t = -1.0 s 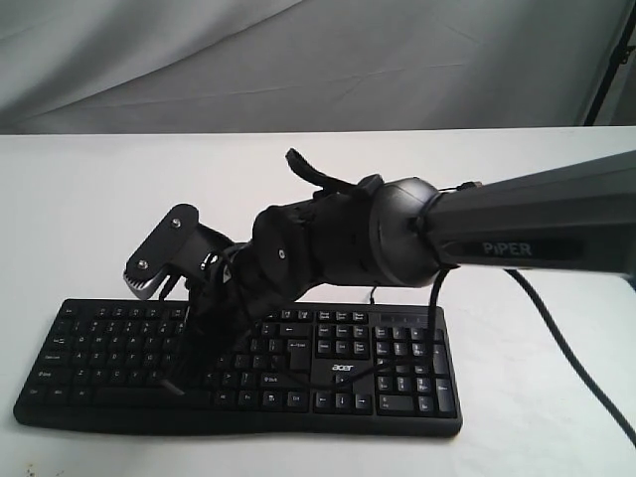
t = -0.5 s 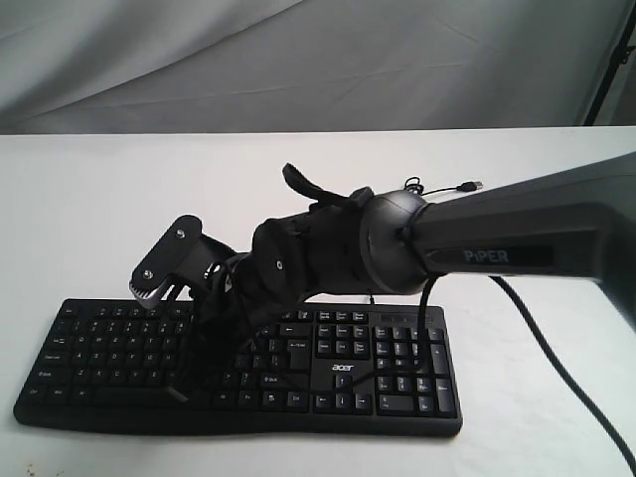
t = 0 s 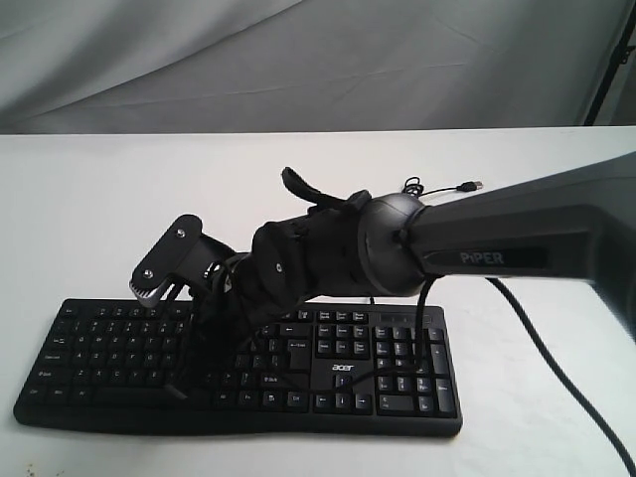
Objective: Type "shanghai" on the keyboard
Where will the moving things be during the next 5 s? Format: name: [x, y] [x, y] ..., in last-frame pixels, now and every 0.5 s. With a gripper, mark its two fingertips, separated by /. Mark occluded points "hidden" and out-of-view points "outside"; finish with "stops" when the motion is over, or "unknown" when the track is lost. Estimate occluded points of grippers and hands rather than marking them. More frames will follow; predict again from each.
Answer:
robot's right gripper: [197, 334]/[197, 334] [191, 332]/[191, 332] [201, 340]/[201, 340] [200, 338]/[200, 338] [198, 339]/[198, 339] [225, 277]/[225, 277] [299, 144]/[299, 144] [329, 49]/[329, 49] outside outside outside

